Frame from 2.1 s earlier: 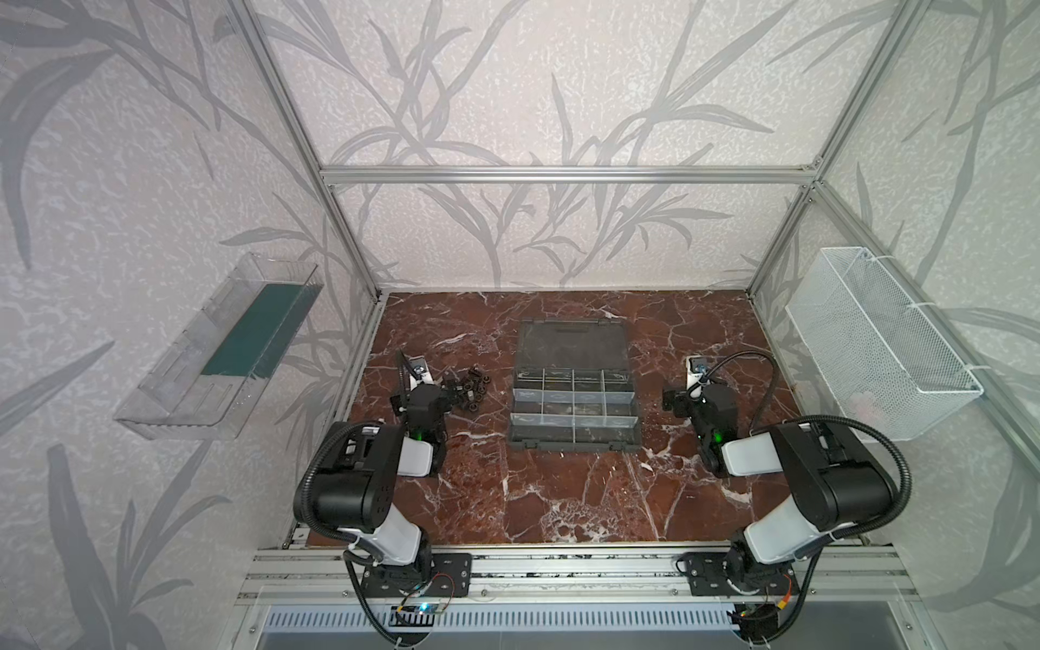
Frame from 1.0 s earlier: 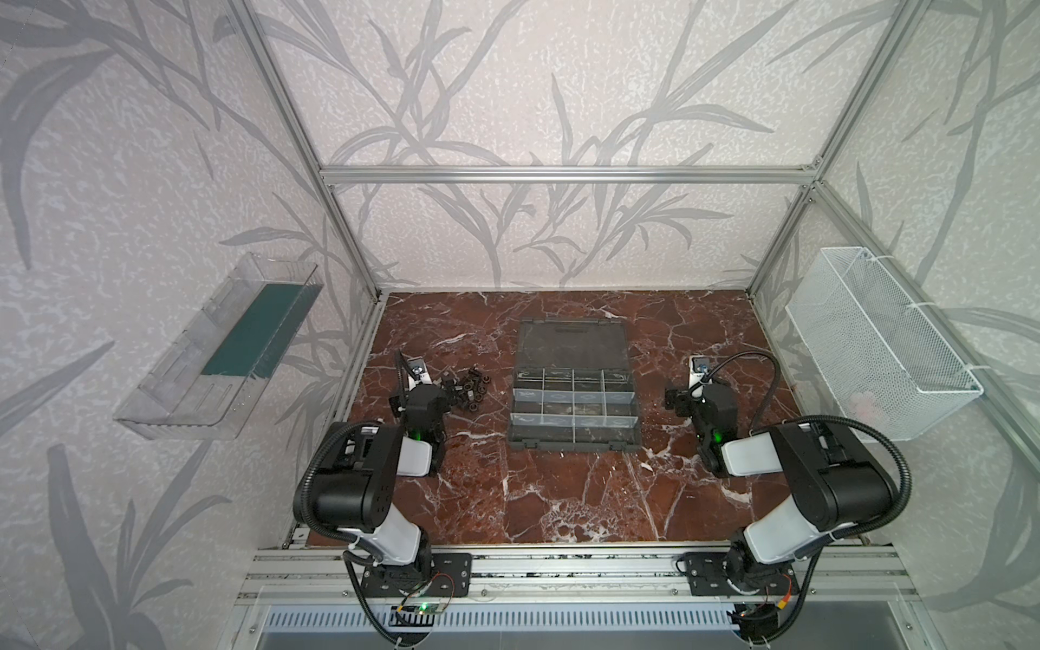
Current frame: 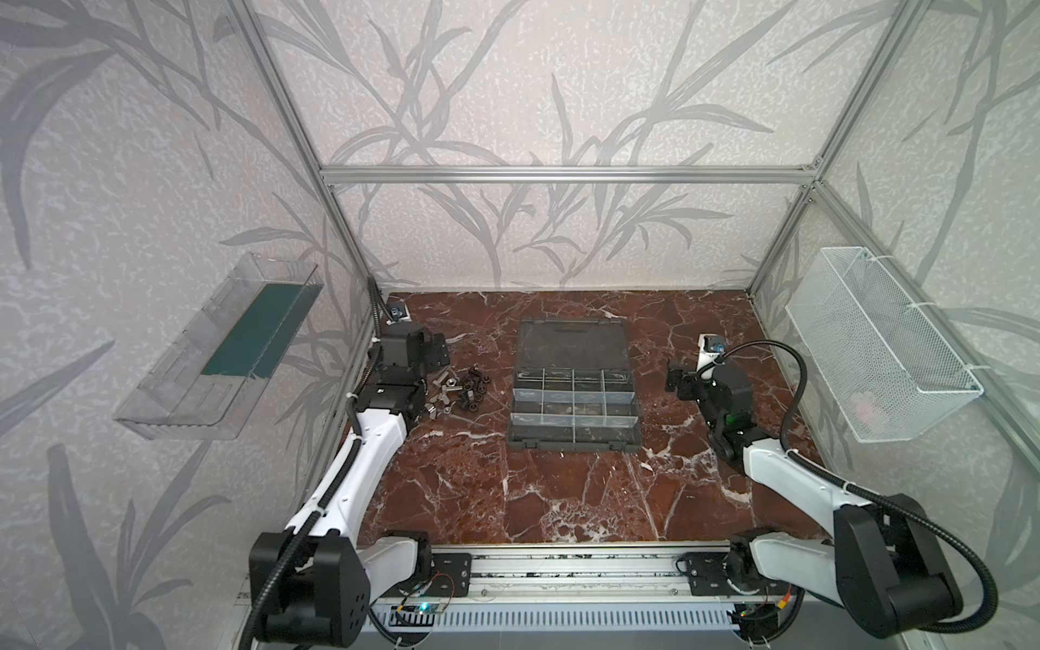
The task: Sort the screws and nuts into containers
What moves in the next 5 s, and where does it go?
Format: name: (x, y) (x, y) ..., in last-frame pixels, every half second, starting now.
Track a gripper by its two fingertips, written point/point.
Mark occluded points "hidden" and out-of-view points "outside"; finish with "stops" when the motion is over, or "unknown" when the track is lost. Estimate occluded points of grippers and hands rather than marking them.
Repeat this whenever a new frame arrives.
robot's left gripper: (390, 349)/(434, 339) (386, 385)/(428, 375) (389, 398)/(428, 383) (394, 409)/(429, 387) (398, 413)/(427, 392) (391, 421)/(407, 405) (398, 409)/(412, 394) (394, 406)/(406, 396) (400, 405)/(408, 399) (401, 404)/(406, 401) (410, 401)/(413, 399)
robot's right gripper: (668, 358)/(709, 358) (584, 369)/(617, 346) (570, 385)/(598, 358) (558, 398)/(580, 366) stops

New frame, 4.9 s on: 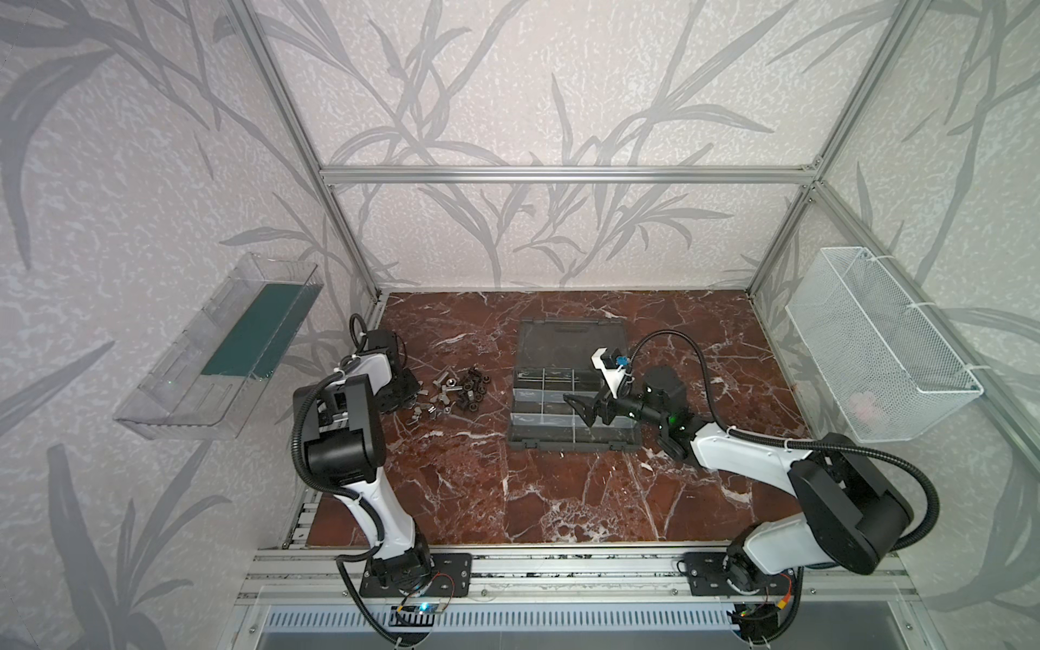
silver nut: (411, 400) (435, 387) (478, 372) (520, 383) (526, 397) (529, 404) stops
robot's left gripper: (406, 402)/(409, 400) (423, 381)/(427, 380) (479, 358)/(482, 357) (522, 379)/(525, 378) (525, 404)/(528, 404) (530, 406)/(535, 407) (532, 405)/(539, 406) (526, 399)/(541, 400) (461, 369)/(499, 362) (431, 401)/(466, 387) (441, 411)/(466, 402)

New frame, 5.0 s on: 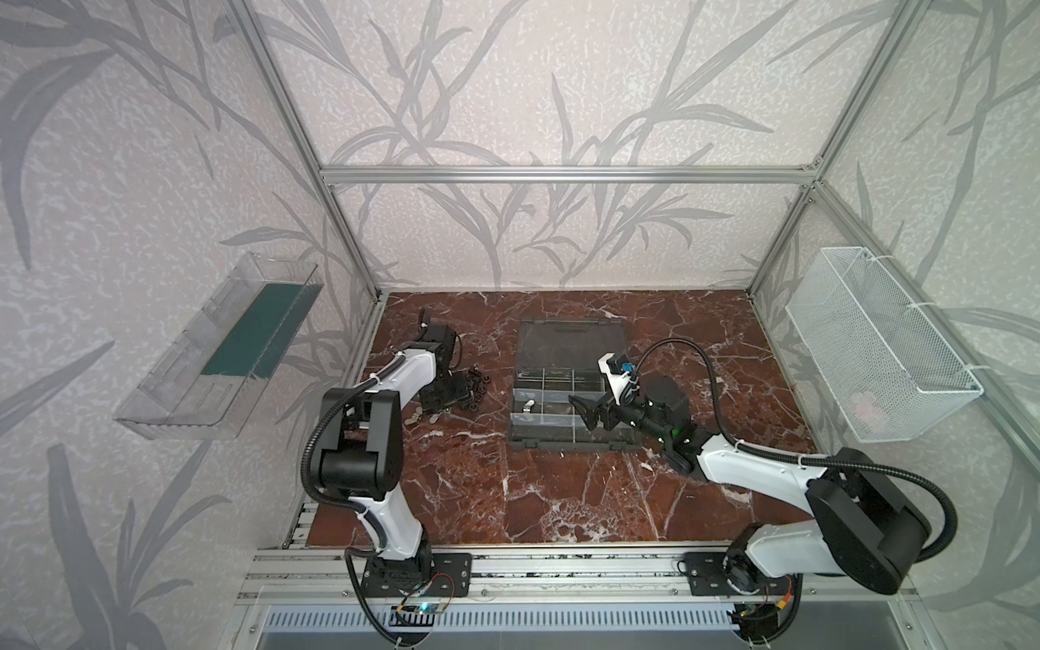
silver nut: hidden hidden hidden (440, 401) (442, 401) (445, 398) (480, 388) (520, 388) (532, 402) stops
robot's left gripper: (442, 410)/(466, 402) (445, 410)/(464, 403) (442, 410)/(458, 405) (446, 415)/(458, 412) (448, 413)/(455, 411) (450, 405)/(455, 403) (490, 388)/(495, 387) (528, 388)/(532, 388) (537, 404)/(542, 404) stops

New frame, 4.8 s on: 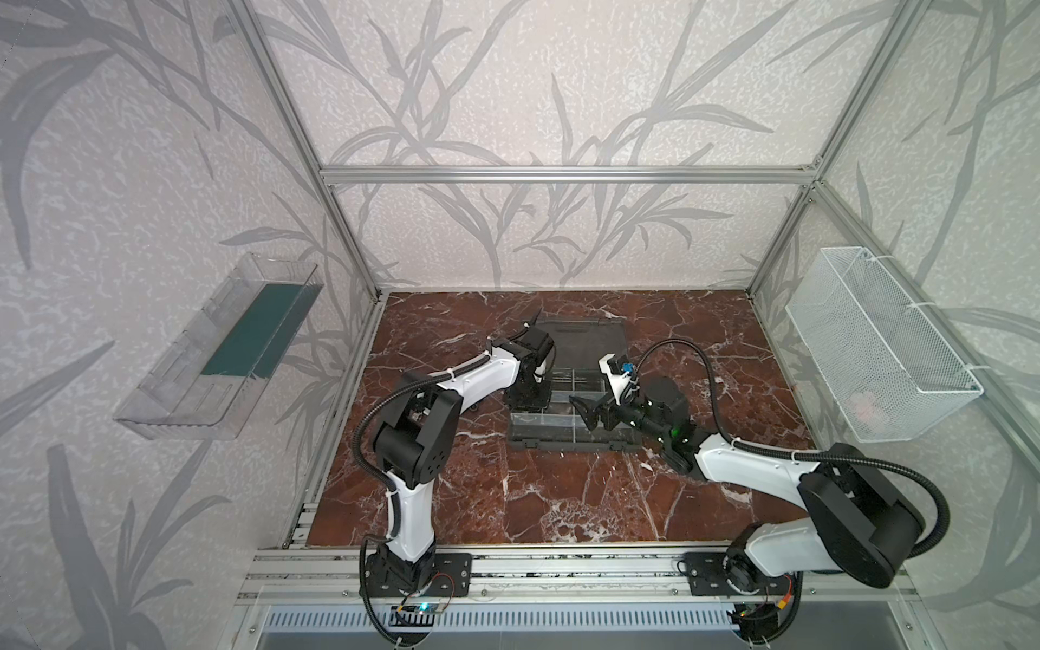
gray compartment organizer box: (574, 385) (574, 385) (574, 385) (574, 385) (572, 385) (569, 380) (565, 369) stops
silver nut: hidden (530, 405) (530, 405) (530, 405) (528, 407) (524, 403) (521, 389) stops
silver nut: (533, 406) (536, 408) (536, 408) (536, 408) (534, 410) (531, 406) (528, 392) stops
robot's left gripper: (535, 409)/(542, 410) (529, 403)/(541, 404) (511, 365)/(542, 366) (513, 360)/(551, 361) (513, 361)/(550, 362) (511, 360)/(549, 361) (509, 359)/(546, 359) (497, 358)/(534, 355) (485, 357)/(524, 354) (449, 359)/(491, 356) (414, 396)/(454, 383)
robot's right gripper: (571, 397)/(598, 374) (575, 394)/(604, 374) (619, 381)/(650, 375) (624, 403)/(642, 401) (626, 399)/(630, 399) (624, 393)/(626, 393) (618, 383)/(620, 383) (615, 376)/(618, 376) (614, 371)/(626, 371) (604, 350)/(628, 346) (558, 398)/(586, 374)

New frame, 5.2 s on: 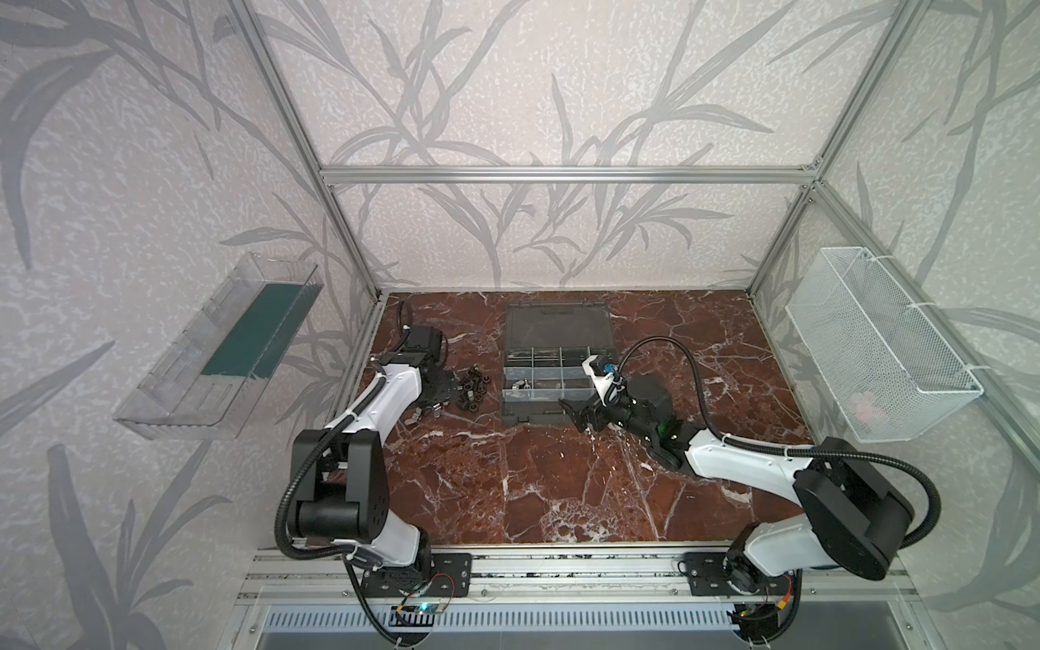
silver nut: (431, 408) (431, 408) (431, 408) (431, 408) (444, 408) (457, 408) stops
robot's left gripper: (406, 405)/(445, 393) (405, 406)/(441, 398) (412, 413)/(440, 408) (419, 418)/(442, 413) (440, 416)/(460, 414) (450, 415)/(470, 413) (440, 411)/(460, 407) (439, 410)/(459, 405) (449, 410)/(467, 404) (451, 411)/(467, 406) (452, 416)/(467, 414)

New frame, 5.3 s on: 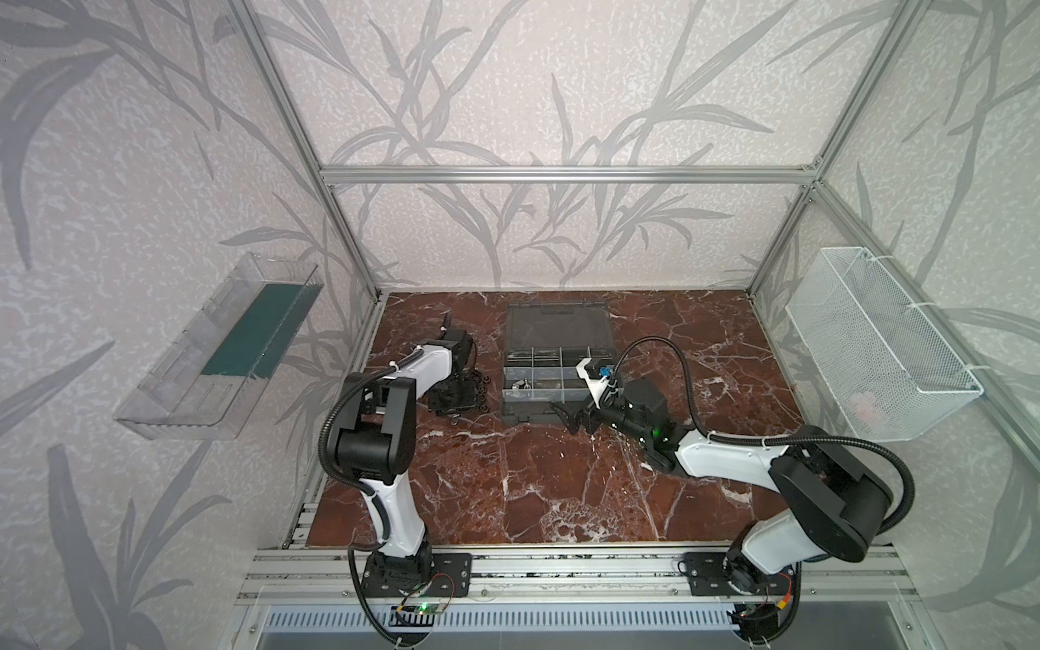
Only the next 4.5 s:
silver nut: (455, 408) (457, 408) (461, 405) (471, 399) (491, 379) (501, 378) (508, 383) stops
robot's left gripper: (451, 416)/(464, 415) (452, 416)/(460, 415) (455, 413)/(460, 413) (470, 396)/(475, 396) (496, 370)/(501, 370) (513, 377)/(518, 377) (511, 382)/(518, 382) (509, 382)/(518, 383) (499, 368)/(516, 370) (450, 358)/(490, 358)

